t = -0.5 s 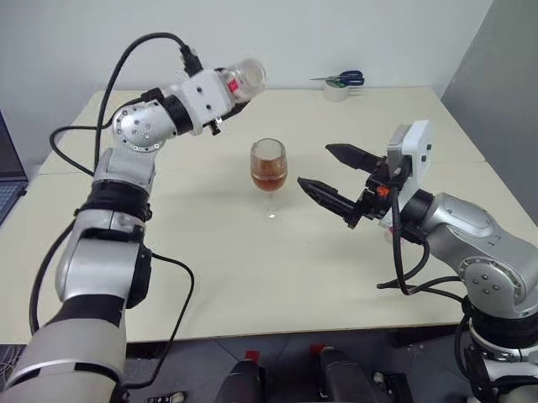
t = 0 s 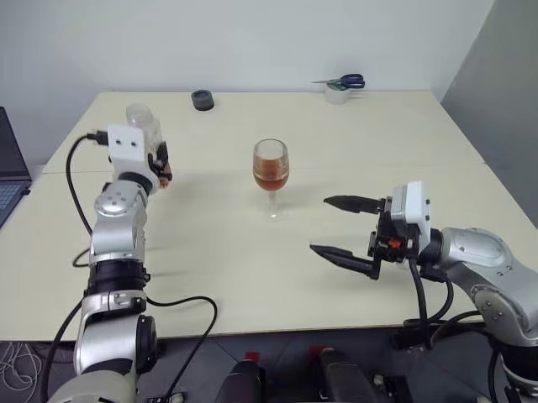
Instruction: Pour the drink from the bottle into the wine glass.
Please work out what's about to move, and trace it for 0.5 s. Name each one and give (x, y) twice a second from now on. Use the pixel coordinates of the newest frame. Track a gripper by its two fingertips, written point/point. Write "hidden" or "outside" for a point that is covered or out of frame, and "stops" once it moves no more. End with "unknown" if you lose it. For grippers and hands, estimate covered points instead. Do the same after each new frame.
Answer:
clear plastic drink bottle: (150, 149) (174, 175)
left gripper: (133, 146)/(164, 143) (157, 171)/(188, 168)

